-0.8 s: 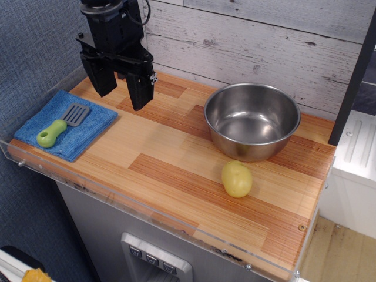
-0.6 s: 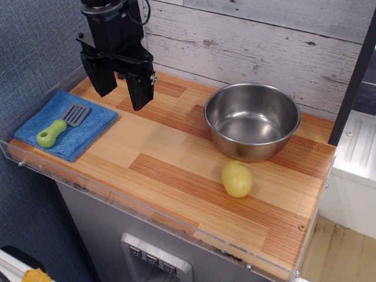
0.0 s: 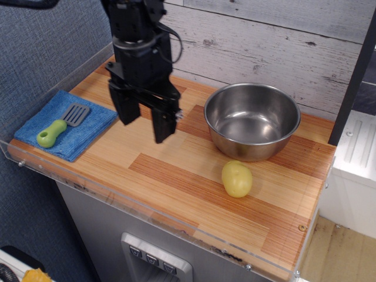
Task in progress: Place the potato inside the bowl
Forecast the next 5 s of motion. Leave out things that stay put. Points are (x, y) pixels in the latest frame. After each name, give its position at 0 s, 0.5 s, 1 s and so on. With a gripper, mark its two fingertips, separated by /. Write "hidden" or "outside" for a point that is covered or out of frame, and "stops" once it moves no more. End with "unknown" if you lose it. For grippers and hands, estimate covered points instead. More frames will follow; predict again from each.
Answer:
yellow potato: (237, 179) (237, 179) (237, 179) (237, 179) (236, 179) (235, 180) (222, 139) (235, 98) (239, 111) (237, 129) (237, 137)
steel bowl: (252, 122) (252, 122) (252, 122) (252, 122) (252, 122) (252, 122) (252, 122) (252, 122) (252, 122) (249, 125) (246, 127)
black robot gripper: (128, 123)/(161, 142) (160, 135)/(194, 161) (192, 149)/(228, 176) (217, 164)/(257, 184) (216, 172)/(254, 189) (213, 188)/(243, 206) (201, 151)/(228, 170) (215, 109)/(240, 125) (219, 120)/(244, 134) (216, 134)/(243, 149) (198, 127)/(229, 144)

